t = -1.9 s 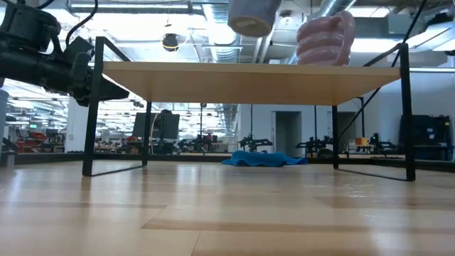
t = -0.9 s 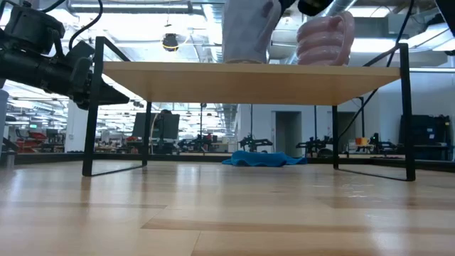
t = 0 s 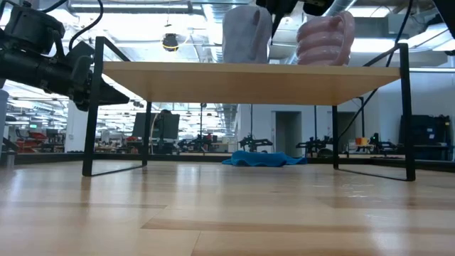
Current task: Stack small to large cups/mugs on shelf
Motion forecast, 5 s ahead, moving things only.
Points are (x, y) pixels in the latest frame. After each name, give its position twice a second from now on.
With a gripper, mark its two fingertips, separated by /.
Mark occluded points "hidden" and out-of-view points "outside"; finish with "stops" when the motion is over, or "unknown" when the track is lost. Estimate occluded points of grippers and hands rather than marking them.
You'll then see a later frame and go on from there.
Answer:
lavender mug: (247, 36) (249, 38) (250, 39) (250, 40) (255, 41) (258, 41) (257, 41) (253, 41) (251, 40) stops
robot's right gripper: (269, 34)/(270, 34) (272, 36)/(274, 37) (272, 36)/(274, 36) (271, 37)/(273, 38) (277, 45)/(280, 46) (276, 46)/(286, 47) (275, 46)/(284, 47) (267, 43)/(273, 44) (272, 43)/(277, 43) (270, 43)/(280, 44) (264, 41)/(283, 44)

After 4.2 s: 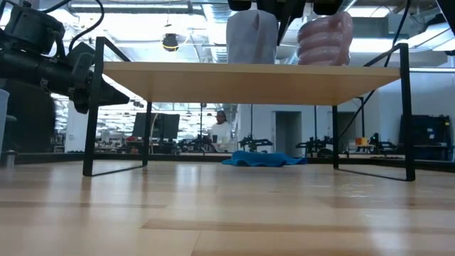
robot's right gripper: (272, 43)/(278, 44) (268, 43)/(282, 44) (260, 36)/(280, 40) (257, 20)/(273, 25) (257, 18)/(270, 23) (260, 19)/(269, 25) (264, 15)/(266, 20) outside outside outside (245, 11)/(244, 17)

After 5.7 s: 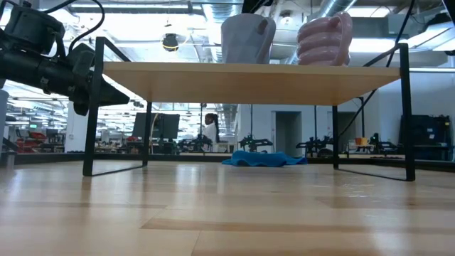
robot's right gripper: (245, 9)/(244, 16) (248, 8)/(247, 16) (252, 12)/(251, 20) (252, 32)/(251, 36) (248, 35)/(248, 37) (244, 33)/(245, 34) (245, 33)/(246, 34) (245, 31)/(247, 36) (244, 32)/(247, 37) (241, 29)/(245, 36) (239, 27)/(246, 40)

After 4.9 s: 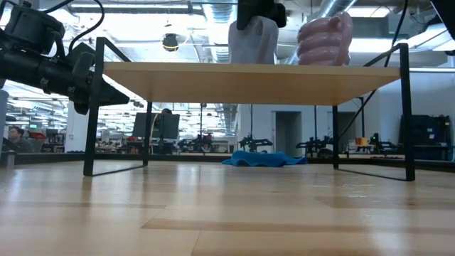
robot's left gripper: (127, 101)/(128, 100) (127, 101)/(128, 100) (127, 101)/(128, 100) (127, 101)/(128, 100) (127, 102)/(128, 101) (127, 102)/(128, 101) (127, 102)/(128, 101) (127, 102)/(128, 101) (128, 100)/(128, 99) (124, 41)/(123, 39) (105, 7)/(104, 7)
robot's right gripper: (239, 27)/(246, 38) (243, 30)/(252, 44) (238, 10)/(246, 27) (243, 21)/(249, 32) outside outside outside (354, 38)/(354, 39) (365, 56)/(365, 56) (366, 67)/(366, 67) (362, 75)/(362, 76)

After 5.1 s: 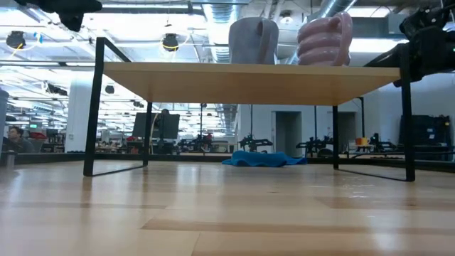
robot's left gripper: (103, 6)/(103, 6) (99, 35)/(99, 35) (82, 42)/(82, 42) (86, 60)/(85, 50) (80, 80)/(76, 67) (54, 74)/(42, 59) outside outside (0, 89)/outside (8, 90)/outside outside
robot's right gripper: (362, 76)/(362, 76) (362, 79)/(362, 79) (363, 86)/(363, 86) stops

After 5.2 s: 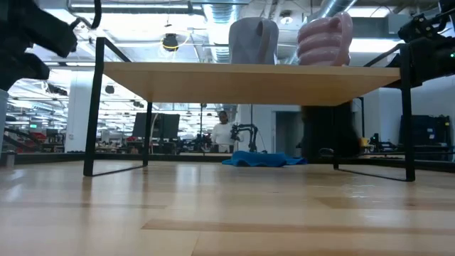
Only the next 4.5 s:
light blue mug: (1, 127) (5, 129) (9, 131) (20, 80) (70, 11) (107, 10) (156, 21) (176, 37) (181, 43) (182, 44)
robot's left gripper: outside outside (7, 125)/(7, 125) (33, 83)/(33, 83) (77, 11)/(77, 11) (115, 10)/(115, 10) (166, 22)/(166, 22) (182, 53)/(182, 53) (184, 60)/(184, 60) (185, 61)/(185, 60)

